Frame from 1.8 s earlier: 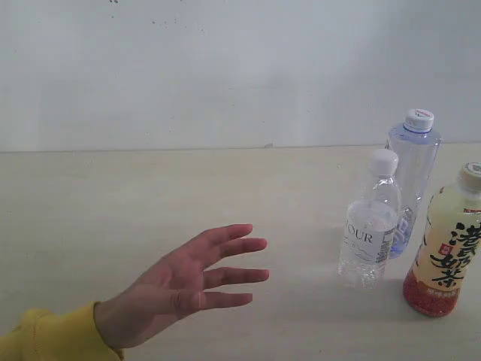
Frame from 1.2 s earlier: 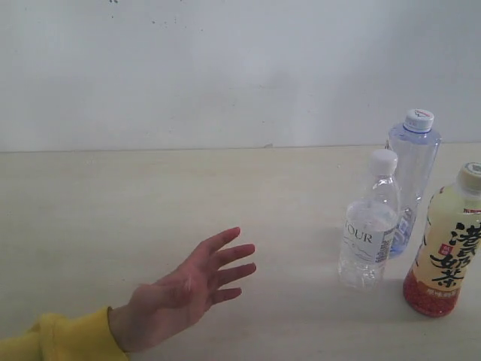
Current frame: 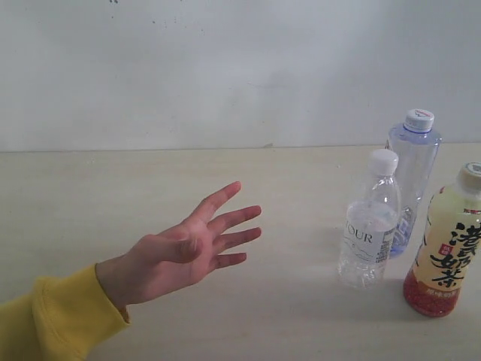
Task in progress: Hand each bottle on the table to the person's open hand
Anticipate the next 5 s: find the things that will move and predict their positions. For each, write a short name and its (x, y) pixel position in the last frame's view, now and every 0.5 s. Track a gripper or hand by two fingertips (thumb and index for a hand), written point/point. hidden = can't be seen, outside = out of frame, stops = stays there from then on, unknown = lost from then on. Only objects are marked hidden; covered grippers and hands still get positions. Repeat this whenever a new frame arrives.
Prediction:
milk tea bottle with cream and red label: (449, 242) (449, 242) (449, 242) (449, 242) (451, 242) (435, 258) (390, 294) (315, 295) (220, 248) (218, 230) hidden
person's hand with yellow sleeve: (193, 243)/(239, 185) (198, 250)/(242, 190) (200, 254)/(244, 192) (199, 254)/(244, 192) (197, 253)/(243, 191) (196, 259)/(245, 193) (196, 275)/(250, 198) (203, 286)/(254, 211) (214, 282)/(244, 225) (209, 250)/(206, 205) outside
robot's right gripper: outside (426, 129)/outside (434, 143)/outside (428, 161)/outside (438, 165)/outside (471, 166)/outside (453, 198)/outside (234, 220)/(258, 194) (158, 169)/(183, 146) (283, 77)/(347, 46) (399, 169)/(472, 158)

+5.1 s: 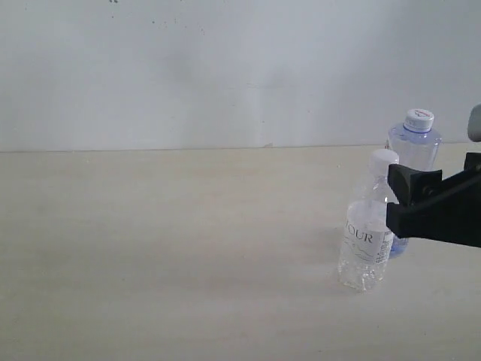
clear water bottle with white label: (371, 223) (371, 223) (371, 223) (372, 223) (374, 223) (331, 209) (281, 193) (231, 185) hidden hidden hidden
person's hand with yellow sleeve: outside outside (1, 208)/(5, 181) (129, 221)/(129, 156) (257, 233)/(253, 131) (270, 250)/(257, 137) (271, 248)/(247, 145) (247, 233)/(218, 155) outside outside outside
robot's right gripper: (395, 172)/(468, 161) (367, 176)/(434, 168) (366, 161)/(430, 157) (355, 166)/(414, 162) (365, 166)/(406, 164) (344, 167)/(376, 161) (250, 128)/(281, 118) (216, 119)/(279, 102) (447, 46)/outside (404, 85)/(473, 75) (388, 107)/(452, 98)

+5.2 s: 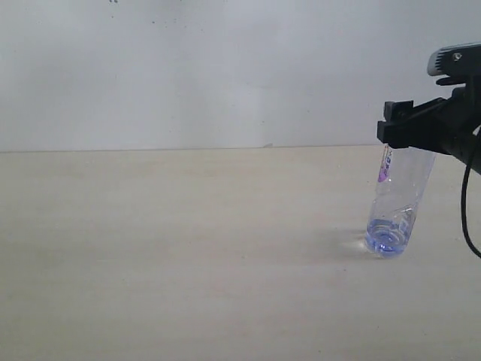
tall blue-tinted bottle: (404, 184) (409, 182) (398, 177) (317, 186) (252, 188) hidden hidden hidden hidden hidden hidden
person's hand with yellow sleeve: outside outside (235, 253)/(247, 178) (261, 243)/(256, 160) (257, 229)/(268, 166) outside outside outside outside outside outside
robot's right gripper: (390, 110)/(454, 102) (410, 112)/(439, 109) (405, 87)/(435, 82) (289, 103)/(319, 94) (233, 84)/(264, 79) (257, 58)/(313, 49) outside outside outside outside outside

